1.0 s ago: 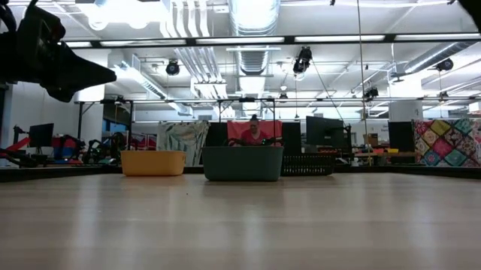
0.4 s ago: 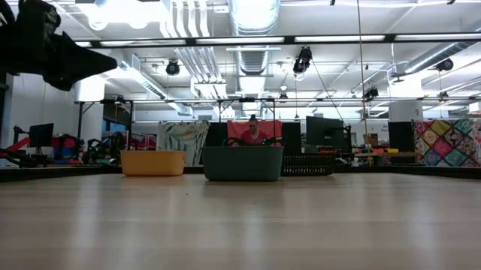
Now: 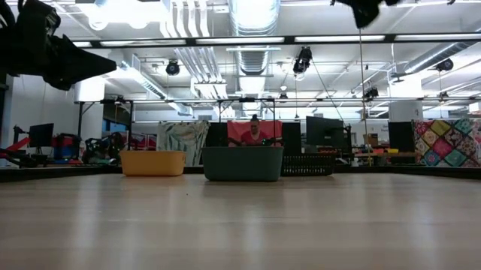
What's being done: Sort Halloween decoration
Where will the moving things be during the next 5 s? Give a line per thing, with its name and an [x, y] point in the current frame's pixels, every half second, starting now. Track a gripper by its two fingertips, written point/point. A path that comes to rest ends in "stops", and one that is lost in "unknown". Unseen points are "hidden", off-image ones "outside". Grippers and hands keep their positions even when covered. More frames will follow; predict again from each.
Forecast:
robot's right gripper: outside [375, 33]/[372, 37] [380, 56]/[377, 59] [381, 69]/[378, 73] stops

